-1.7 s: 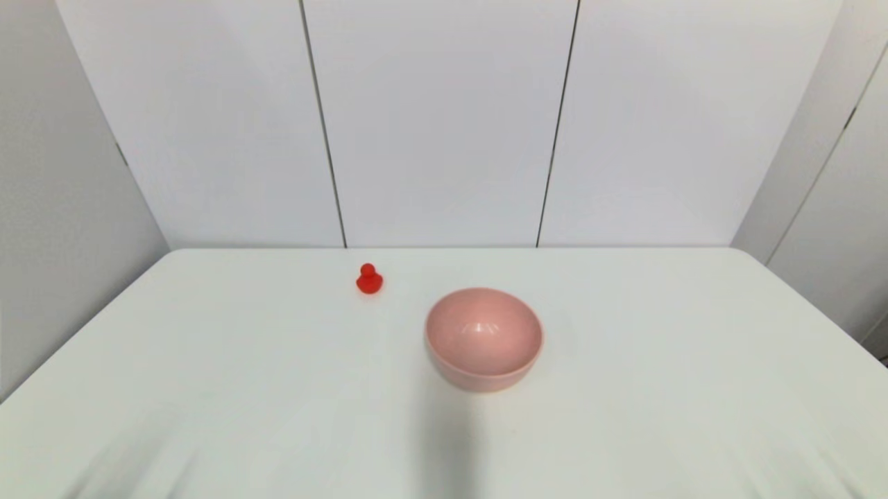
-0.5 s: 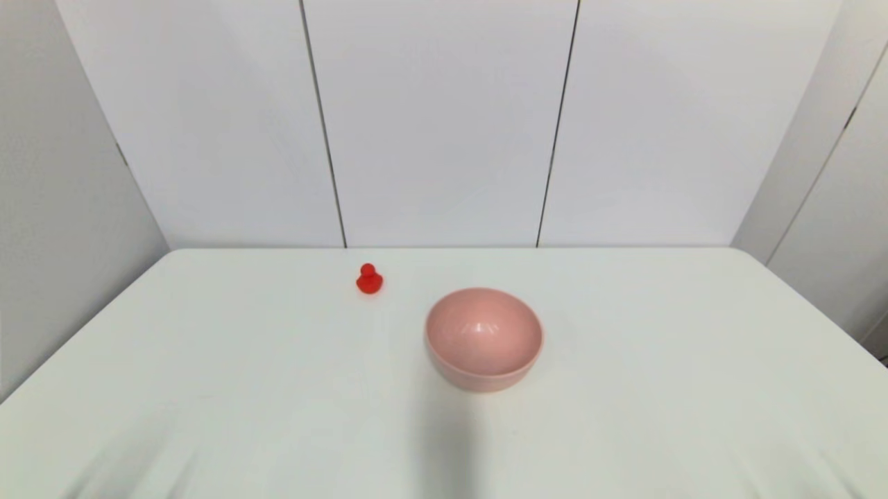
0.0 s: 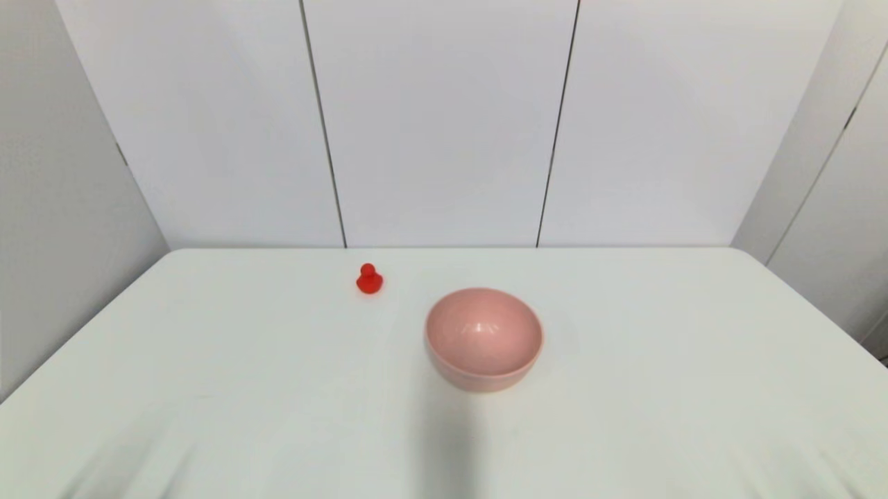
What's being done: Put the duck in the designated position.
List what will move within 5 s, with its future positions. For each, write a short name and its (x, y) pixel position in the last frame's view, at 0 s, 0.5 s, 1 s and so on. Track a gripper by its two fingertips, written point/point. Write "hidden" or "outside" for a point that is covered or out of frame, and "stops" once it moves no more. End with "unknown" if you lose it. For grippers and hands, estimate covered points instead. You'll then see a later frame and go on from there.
robot's left gripper: outside outside/(56, 485) (17, 293)/(124, 315) (222, 243)/(293, 258) (319, 271)/(381, 282) (315, 284)/(375, 290) (331, 269)/(388, 268) (329, 270)/(384, 270) (335, 278)/(389, 278) stops

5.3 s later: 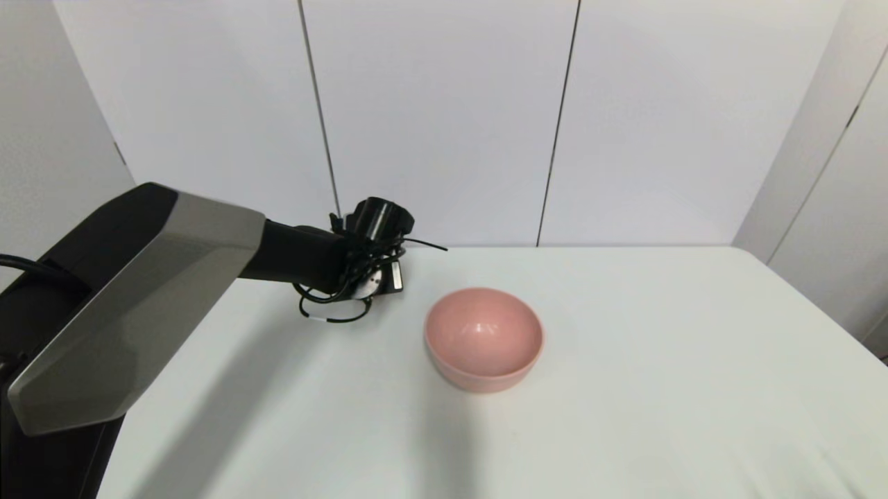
robot's left gripper: (346, 282)/(385, 278) (354, 281)/(374, 279) (347, 268)/(367, 267) (303, 303)/(325, 305) (320, 319)/(342, 317) (336, 348)/(356, 347) (328, 349)/(348, 347) (336, 340)/(355, 338) (335, 342)/(354, 340) (335, 340)/(353, 338) (325, 340)/(363, 336)

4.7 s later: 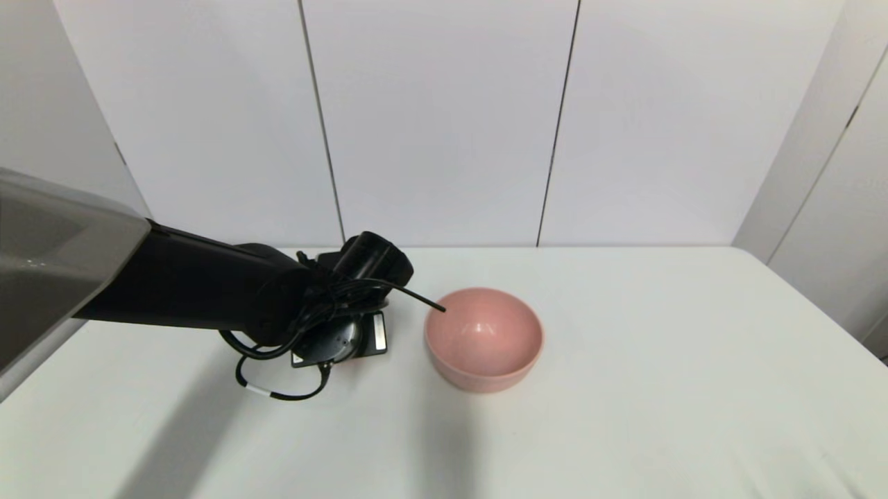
robot's left gripper: (334, 339)/(354, 338) (319, 340)/(368, 335) (296, 315)/(360, 309) (204, 246)/(287, 248) (31, 258)/(142, 273) outside/(9, 349) outside/(17, 453) outside/(35, 498) outside outside outside

